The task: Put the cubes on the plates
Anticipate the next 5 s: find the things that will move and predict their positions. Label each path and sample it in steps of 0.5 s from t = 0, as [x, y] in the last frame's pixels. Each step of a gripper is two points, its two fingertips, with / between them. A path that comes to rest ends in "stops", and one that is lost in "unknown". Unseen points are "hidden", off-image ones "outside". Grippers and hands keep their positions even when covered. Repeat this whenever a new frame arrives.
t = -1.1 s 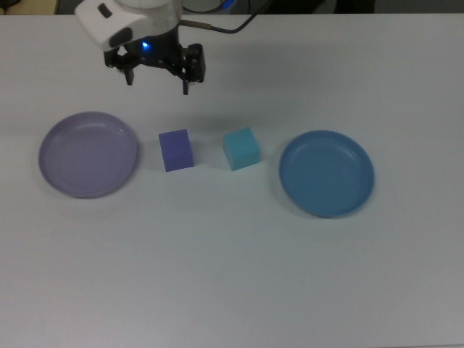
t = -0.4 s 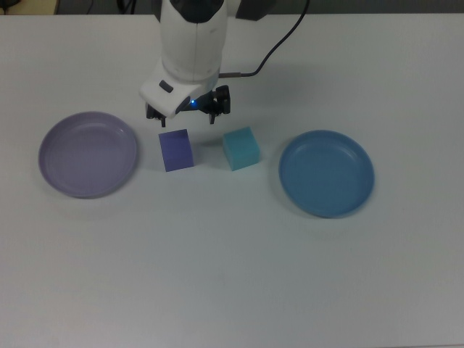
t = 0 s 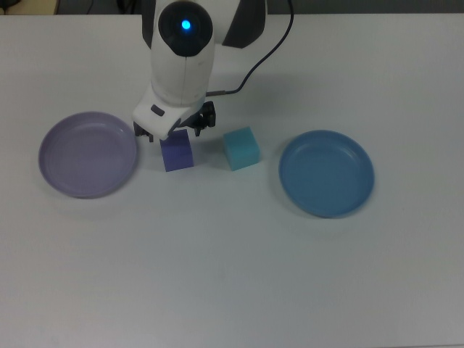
purple cube: [176, 150] [176, 150] [181, 154] [129, 143] [88, 144] [90, 151] stops
gripper: [150, 138]/[193, 134] [153, 145]/[193, 140] [163, 148]/[191, 150] [99, 125]/[127, 135] [80, 137]/[105, 148] [58, 130]/[99, 147] [128, 120]/[174, 128] [202, 128]/[245, 127] [226, 133]/[266, 128] [220, 138]/[259, 134] [227, 142]/[254, 141]

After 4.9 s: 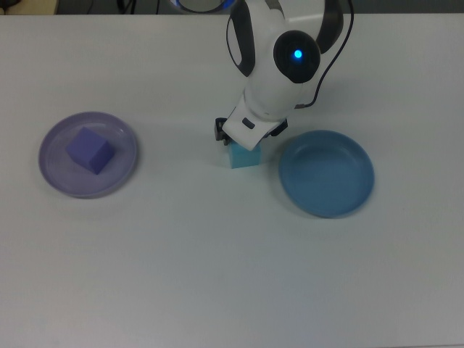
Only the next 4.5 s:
light blue cube: [244, 148] [251, 141] [307, 140] [312, 151] stops
gripper: [224, 142]/[254, 140] [233, 131]/[262, 132] [288, 129]/[315, 132] [296, 133]/[333, 137] [292, 109]/[334, 115] [189, 86]/[236, 93] [117, 69]/[166, 79] [121, 59]/[170, 69] stops

